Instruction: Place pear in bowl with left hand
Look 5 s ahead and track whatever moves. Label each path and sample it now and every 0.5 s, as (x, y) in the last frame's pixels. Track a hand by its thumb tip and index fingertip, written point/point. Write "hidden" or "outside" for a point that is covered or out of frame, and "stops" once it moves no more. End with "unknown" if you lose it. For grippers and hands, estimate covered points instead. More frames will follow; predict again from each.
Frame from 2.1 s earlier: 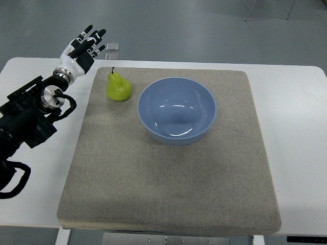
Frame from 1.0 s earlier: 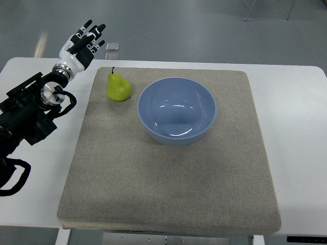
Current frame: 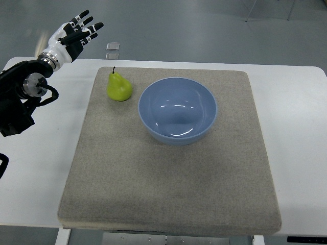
green pear: (119, 88) (119, 88) (119, 88) (119, 88) (119, 88) (119, 88) (119, 88) (119, 88) (119, 91) (118, 90) (124, 68)
black and white robot hand: (102, 24)/(88, 11) (105, 45)/(101, 23) (107, 66)/(114, 34) (113, 84)/(131, 49) (107, 95)/(128, 63) (112, 100)/(132, 69) (113, 105)/(132, 74) (113, 104)/(132, 73) (115, 105)/(131, 83) (116, 104)/(129, 84) (123, 83)/(136, 62)

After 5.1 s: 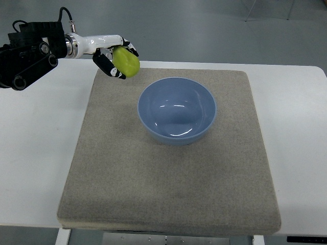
green pear: (126, 62) (163, 65) (170, 79) (176, 94) (183, 108) (186, 109) stops
black and white robot hand: (125, 78)/(138, 56) (160, 82)/(177, 58) (165, 96)/(184, 74) (171, 109)/(191, 90) (177, 122)/(198, 104) (179, 123)/(208, 98) (180, 112)/(212, 79) (176, 86)/(203, 45) (159, 55)/(169, 9) (143, 45)/(137, 4) (136, 48)/(125, 22)

